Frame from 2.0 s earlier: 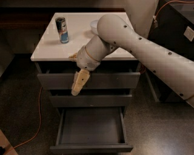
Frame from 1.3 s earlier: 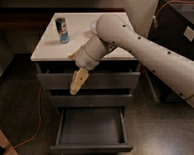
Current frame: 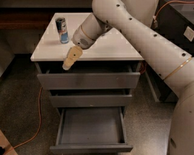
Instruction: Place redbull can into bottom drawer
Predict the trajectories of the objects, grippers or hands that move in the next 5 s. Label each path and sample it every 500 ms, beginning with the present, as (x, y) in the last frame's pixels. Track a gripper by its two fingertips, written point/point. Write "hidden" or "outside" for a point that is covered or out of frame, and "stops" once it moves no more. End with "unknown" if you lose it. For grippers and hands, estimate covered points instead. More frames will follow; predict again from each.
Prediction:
robot gripper: (65, 68)/(71, 39) (64, 60)/(73, 32) (63, 51)/(75, 25) (63, 50)/(74, 25) (61, 48)/(72, 23) (59, 45)/(69, 21) (57, 41)/(67, 18) (56, 38)/(64, 18) (55, 37)/(62, 18) (52, 34)/(59, 18) (53, 30)/(58, 20)

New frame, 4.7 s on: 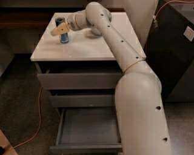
Red Bull can: (62, 30) (62, 30) (62, 29) (60, 30) (57, 33) (54, 37) (53, 39) (54, 42) (60, 51) (68, 60) (73, 66)
robot gripper: (52, 33)/(59, 18) (53, 29)/(57, 21) (53, 26)/(56, 21) (51, 26)/(55, 21) (48, 29)/(52, 23) (44, 33)/(48, 27) (43, 35)/(47, 29) (42, 38)/(47, 31) (49, 48)/(53, 40) (58, 58)/(62, 49) (63, 65)/(67, 55)

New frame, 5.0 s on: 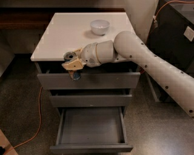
Red Bull can: (73, 66) (75, 72) (78, 82) (81, 93) (83, 101) (85, 106) (87, 110) (89, 114) (90, 118) (92, 122) (93, 126)
robot gripper: (63, 65)/(67, 55) (65, 71)/(69, 61) (69, 82)/(73, 71) (72, 93)/(77, 83) (75, 102)/(79, 92) (77, 108)/(82, 98) (79, 112)/(84, 101) (81, 115)/(86, 105) (83, 119)/(88, 109) (85, 123)/(90, 114) (87, 127)/(92, 118)

